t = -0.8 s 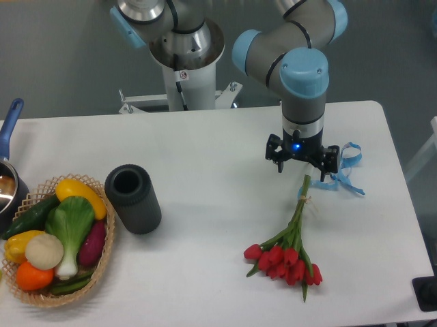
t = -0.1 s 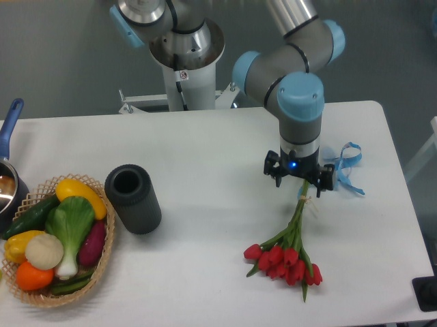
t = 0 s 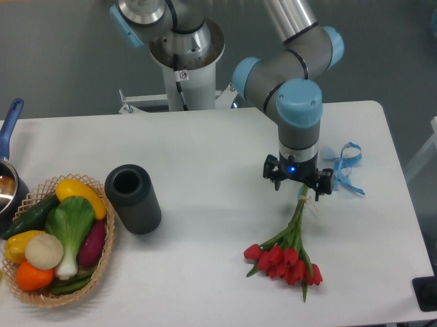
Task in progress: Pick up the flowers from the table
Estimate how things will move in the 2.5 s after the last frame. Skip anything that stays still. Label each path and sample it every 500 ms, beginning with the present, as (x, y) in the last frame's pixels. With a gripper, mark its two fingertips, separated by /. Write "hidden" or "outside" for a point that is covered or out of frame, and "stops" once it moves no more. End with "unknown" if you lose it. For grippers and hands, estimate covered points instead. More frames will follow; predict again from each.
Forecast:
bunch of red tulips: (288, 251) (288, 251) (288, 251) (279, 247) (286, 233) (296, 221)
gripper: (317, 198)/(280, 189) (309, 208)/(275, 197) (308, 219)/(274, 207) (289, 219)/(289, 219) (297, 210)/(297, 210) (312, 188)/(312, 188)

